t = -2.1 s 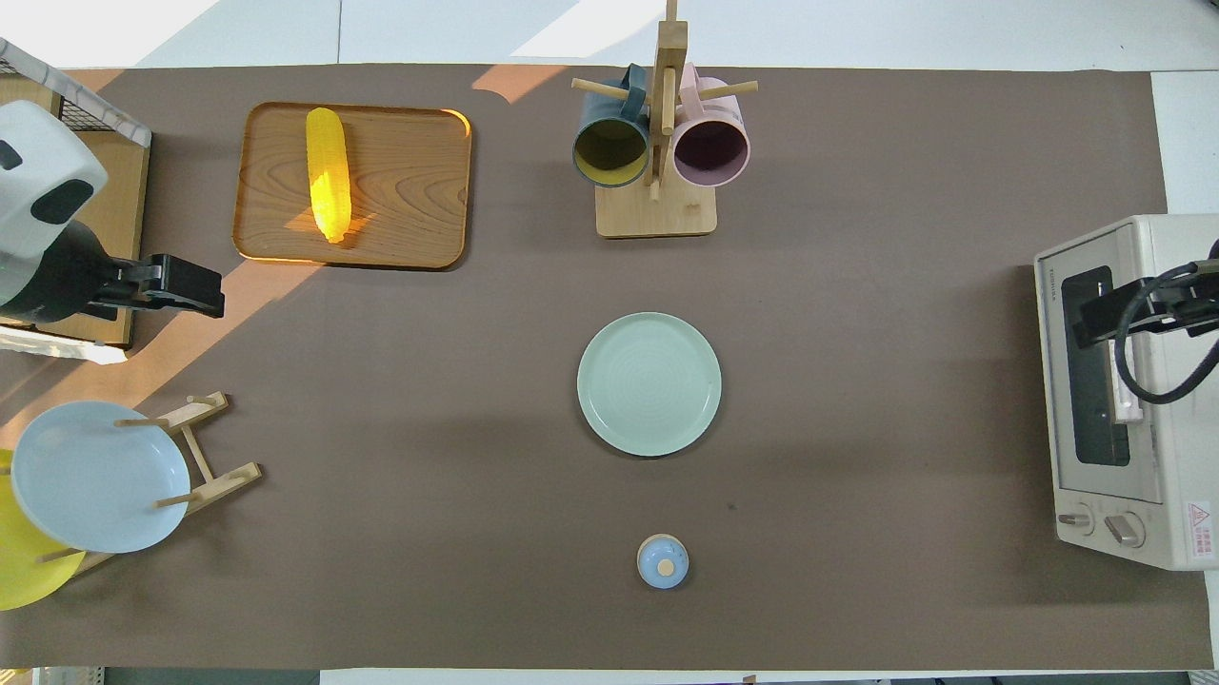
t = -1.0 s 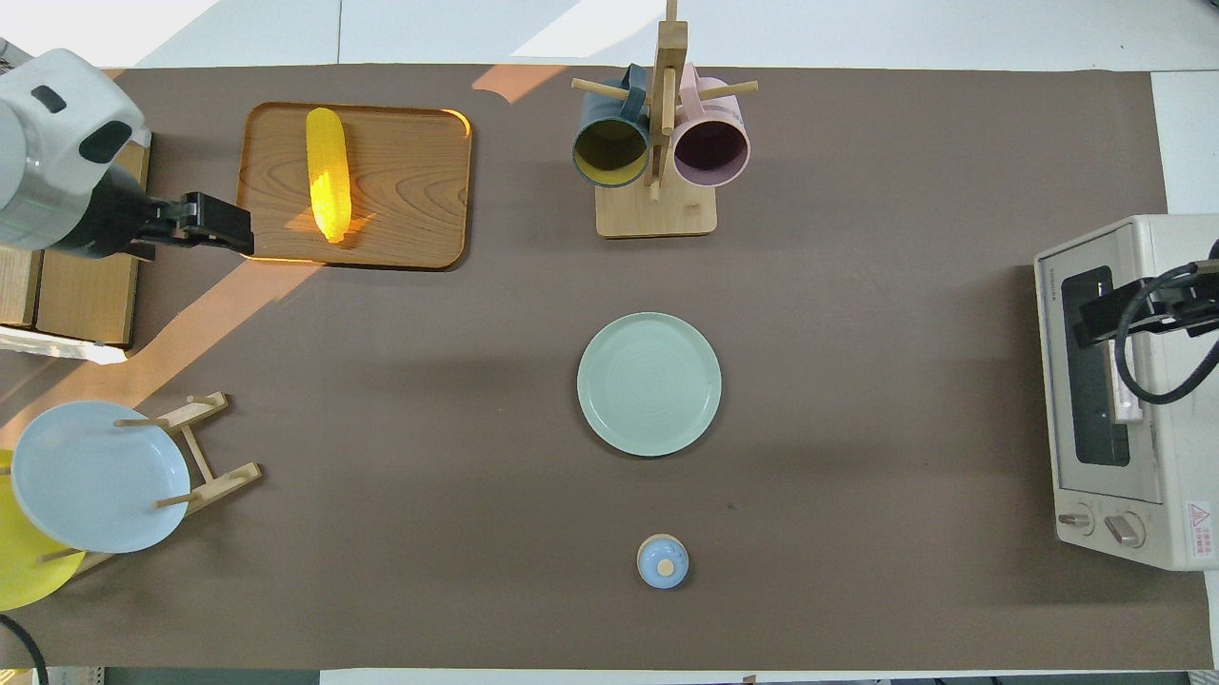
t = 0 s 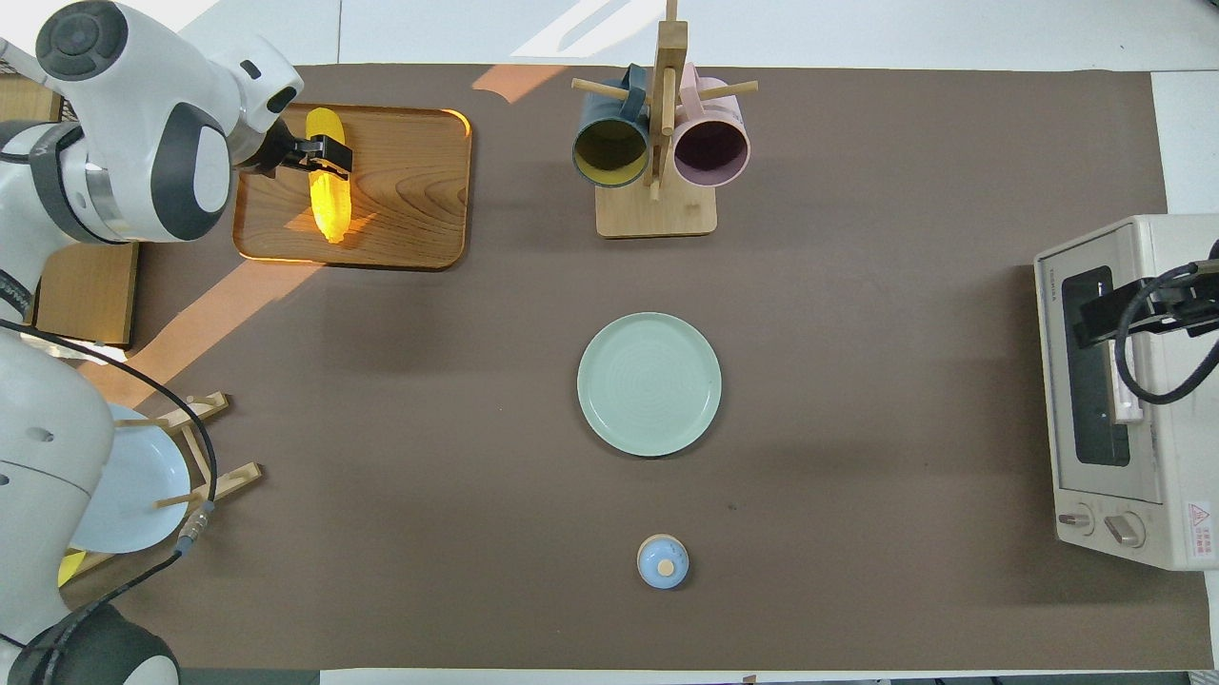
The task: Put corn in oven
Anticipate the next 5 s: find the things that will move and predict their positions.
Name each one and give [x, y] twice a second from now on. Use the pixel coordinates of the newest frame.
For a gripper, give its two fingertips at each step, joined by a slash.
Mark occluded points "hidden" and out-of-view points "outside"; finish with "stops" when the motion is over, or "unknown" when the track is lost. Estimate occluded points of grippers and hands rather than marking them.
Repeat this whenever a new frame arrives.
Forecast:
yellow corn cob: [328, 173] [328, 173] [328, 174] [323, 175] [386, 237] [543, 350] [643, 398] [651, 388] stops
oven door with glass window: [1099, 363] [1099, 363] [1099, 363] [1099, 363] [1099, 363] [1099, 363] [1097, 363] [1090, 364] [1035, 367] [1002, 371] [990, 373]
robot's left gripper: [336, 168]/[269, 166] [351, 169]/[286, 166] [350, 175]/[301, 172] [341, 161]/[304, 160] [396, 231]/[351, 231] [580, 355]/[538, 355] [665, 387]/[627, 386] [666, 383]/[626, 383] [624, 328]/[551, 336] [402, 233]/[318, 243] [253, 269]/[155, 278]
robot's right gripper: [1191, 324]/[1087, 335] [1191, 324]/[1087, 335] [1191, 324]/[1087, 335] [1190, 325]/[1086, 337] [1137, 334]/[1083, 340] [1111, 360]/[1110, 360] [1141, 363]/[1140, 363] [1120, 368]/[1119, 368] [995, 361]/[994, 361] [938, 361]/[937, 361] [906, 361]/[905, 360]

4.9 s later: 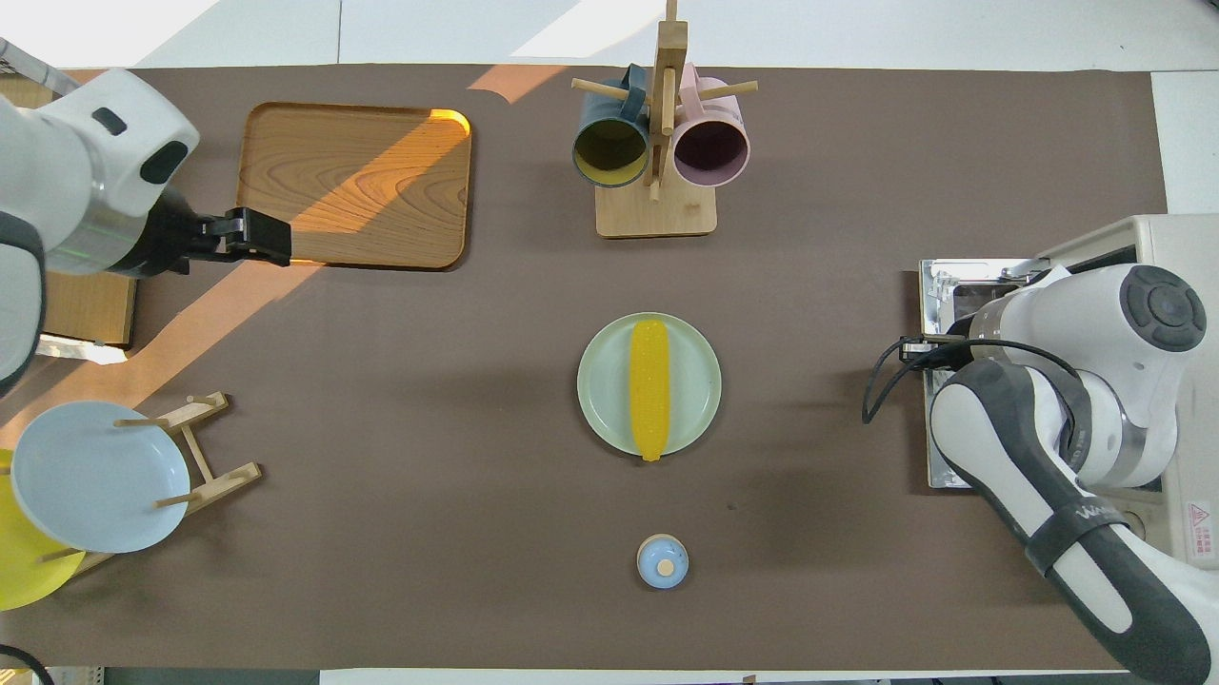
yellow corn cob: [651, 388] [651, 388] hidden [651, 388] hidden hidden hidden [883, 314] [1008, 344] [1105, 371] hidden
light green plate: [649, 384] [649, 384] [649, 384] [649, 384] [649, 384] [657, 382] [726, 352] [866, 316] [995, 342] [1093, 367] hidden
robot's left gripper: [278, 250]/[183, 259] [248, 309]/[148, 316] [256, 321]/[158, 317] [256, 314]/[157, 309] [268, 310]/[173, 305] [268, 309]/[173, 305] [244, 303]/[147, 302] stops
robot's right gripper: [915, 362]/[915, 362] [824, 322]/[823, 322] [639, 311]/[627, 310] [601, 322]/[561, 318] [606, 360]/[573, 358] [601, 367]/[588, 366] [632, 349]/[630, 349] [785, 308]/[783, 308] [918, 338]/[916, 338] [1005, 362]/[1003, 362] [1038, 366]/[1035, 366]

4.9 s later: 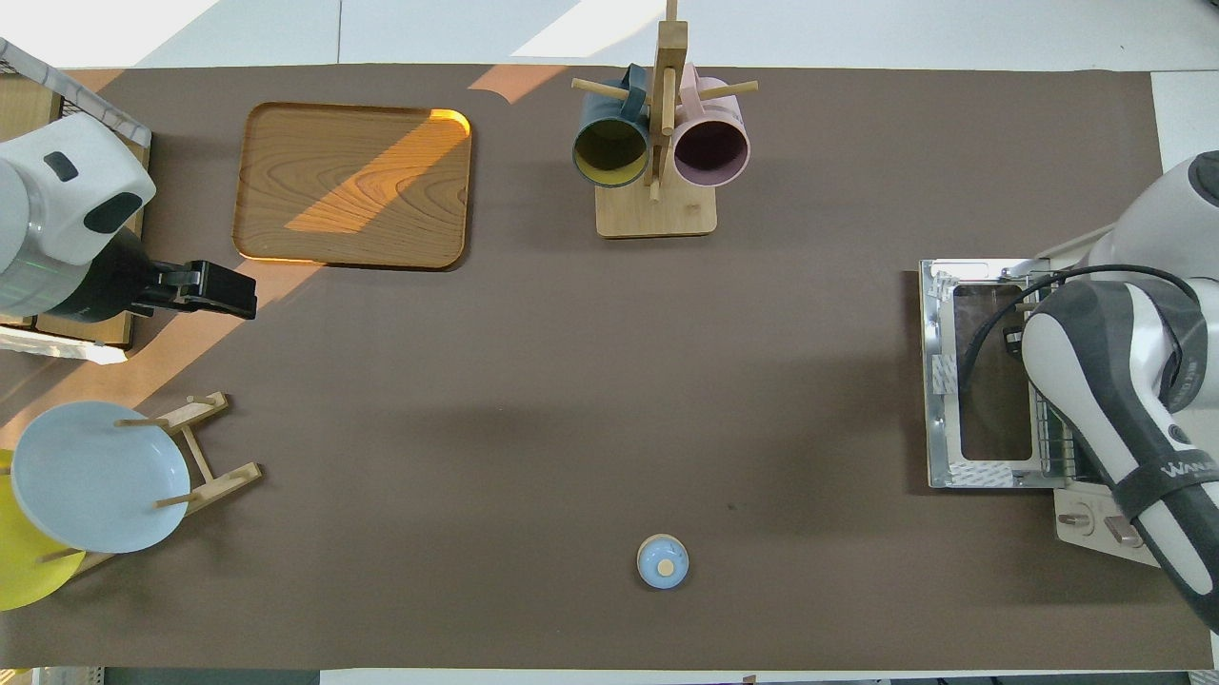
light green plate: hidden hidden [1105, 381] [1105, 381] [1106, 381] [1112, 381] hidden hidden [1149, 373] stops
oven door with glass window: [990, 373] [990, 373] [990, 373] [990, 373] [992, 373] [1002, 370] [1042, 367] [1081, 365] [1094, 364] stops
robot's right gripper: [1041, 366]/[1038, 366] [1041, 368]/[1007, 370] [932, 350]/[918, 350] [900, 375]/[899, 375] [909, 387]/[908, 387] [923, 385]/[922, 385] [1005, 377]/[1004, 377] [1122, 358]/[1121, 358] [1079, 316]/[1054, 321] [1097, 299]/[1004, 308] [1123, 298]/[1022, 308]

